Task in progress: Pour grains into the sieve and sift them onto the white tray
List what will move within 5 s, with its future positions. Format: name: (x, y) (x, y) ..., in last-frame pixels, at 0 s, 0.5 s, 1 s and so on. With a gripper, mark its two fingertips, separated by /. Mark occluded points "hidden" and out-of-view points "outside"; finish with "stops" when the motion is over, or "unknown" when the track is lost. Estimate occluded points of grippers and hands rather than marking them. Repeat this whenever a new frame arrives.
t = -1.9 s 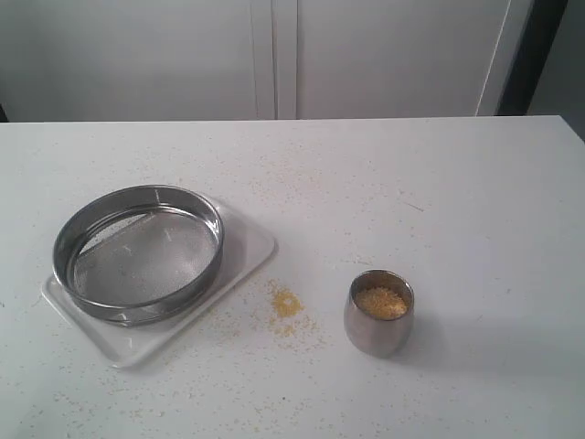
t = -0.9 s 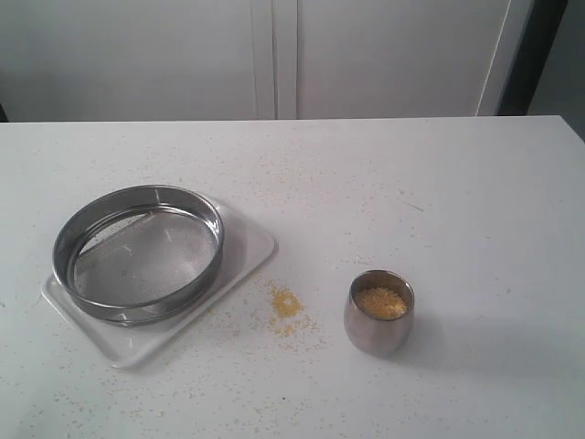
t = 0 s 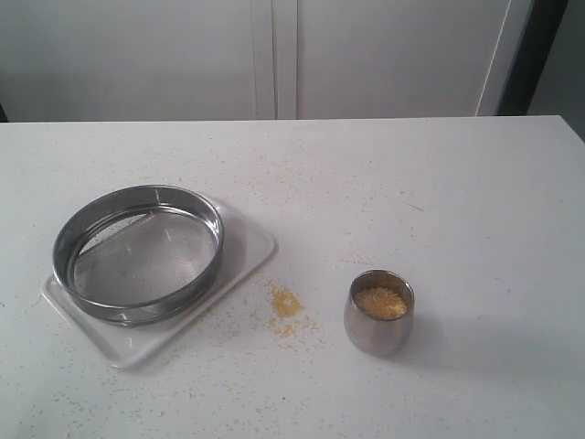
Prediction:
small steel cup: (378, 313) (378, 313) (378, 313) (378, 313) (378, 313) (378, 313) (372, 333) stops
yellow and white grains: (380, 305) (380, 305) (380, 305) (380, 305) (380, 305) hidden (375, 324) (376, 326) hidden (375, 322) (375, 323)
robot's right gripper: outside (508, 77)/(509, 77) (405, 156)/(413, 150) (358, 218)/(420, 177) (357, 240)/(416, 206) (346, 286)/(399, 249) (340, 278)/(390, 234) (337, 264)/(387, 220) (318, 295)/(359, 243) (331, 327)/(371, 270) (337, 341)/(377, 284)

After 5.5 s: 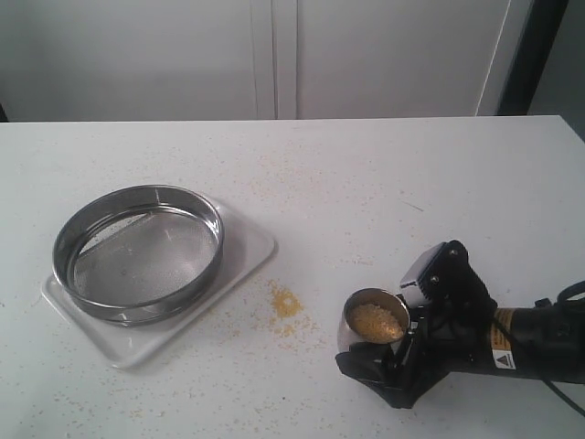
small steel cup: (373, 331) (375, 327) (378, 315) (368, 296) (341, 276) (281, 225) (217, 193) (179, 173) (175, 170) (172, 167) (166, 171)
yellow and white grains: (376, 324) (378, 320) (382, 307) (372, 288) (344, 268) (285, 218) (221, 185) (181, 167) (173, 172) (165, 178) hidden
robot's right gripper: (341, 360)/(382, 308) (346, 360)/(379, 319) (346, 360)/(379, 319) (350, 325)/(389, 286) (319, 317)/(357, 274) (251, 271)/(295, 229) (185, 229)/(234, 188) (160, 195)/(204, 146) (168, 199)/(202, 145) (174, 188)/(194, 128) (168, 204)/(173, 141)

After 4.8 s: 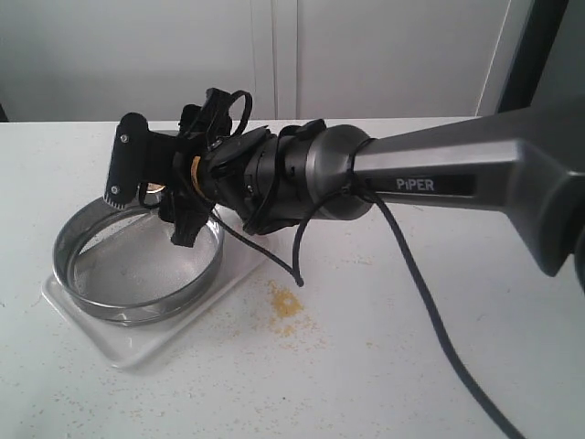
small steel cup: (170, 165) (163, 177) (160, 181) (161, 180) stops
yellow and white grains: (160, 181) hidden hidden hidden hidden (154, 283) (155, 282) (157, 281) stops
robot's right gripper: (169, 193)/(184, 132) (166, 209)/(168, 147) (169, 208)/(170, 145) (176, 204)/(169, 143) (181, 202)/(170, 141) (182, 202)/(169, 141) (186, 200)/(168, 141) (187, 199)/(167, 141) (188, 199)/(166, 141) stops

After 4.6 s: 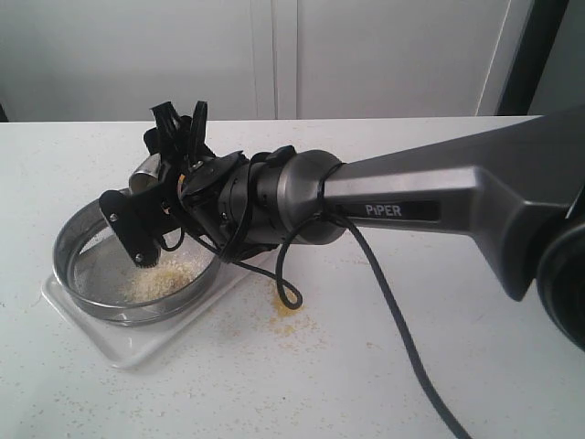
small steel cup: (164, 177) (164, 177) (165, 176) (165, 176) (168, 175) (170, 174) (174, 173) (178, 171) (178, 163) (170, 152) (166, 159)
yellow and white grains: (160, 280) (161, 279) (163, 279) (164, 278) (165, 277) (166, 277) (167, 276) stops
robot's right gripper: (191, 198)/(165, 141) (191, 197)/(165, 141) (192, 197)/(164, 142) (193, 196)/(163, 142) (195, 195)/(162, 143) (197, 193)/(162, 142) (205, 188)/(168, 138) (213, 182)/(175, 133) (214, 181)/(174, 134) (203, 158)/(162, 109) (198, 168)/(155, 121)

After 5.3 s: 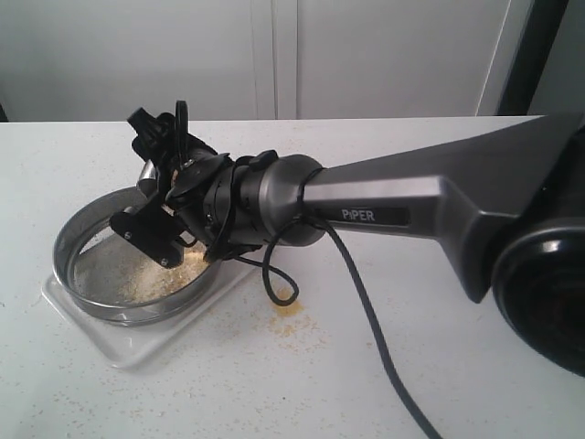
small steel cup: (170, 171) (174, 179) (170, 179) (163, 180) (151, 173) (141, 161) (150, 149) (131, 121) (101, 103) (103, 119) (169, 147)
robot's right gripper: (202, 181)/(159, 137) (205, 186)/(160, 145) (207, 181)/(161, 139) (195, 185)/(141, 149) (197, 161)/(140, 125) (174, 163)/(119, 123) (179, 160)/(131, 112) (143, 148)/(163, 84) (104, 141)/(162, 97) (67, 154)/(127, 111) (135, 206)/(183, 153)

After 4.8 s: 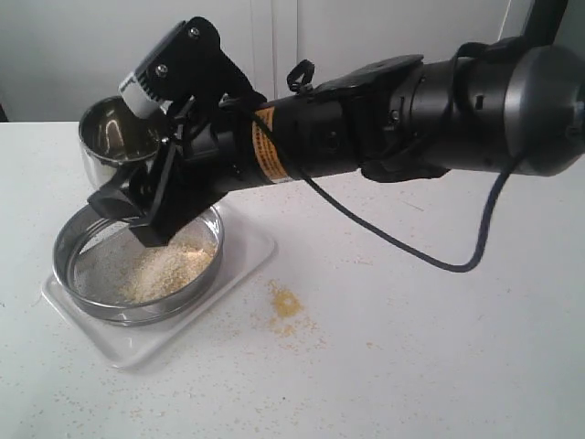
small steel cup: (121, 147) (241, 147) (337, 152) (417, 162) (402, 181) (391, 209) (388, 216) (390, 218) stops
robot's right gripper: (94, 204)/(143, 148) (213, 192)/(259, 149) (320, 198)/(365, 170) (380, 186)/(431, 176) (371, 207)/(418, 193) (360, 232)/(402, 217) (358, 238)/(400, 224) (364, 239)/(409, 225) (371, 182)/(416, 168) (458, 133)/(467, 128) (557, 106)/(557, 106)

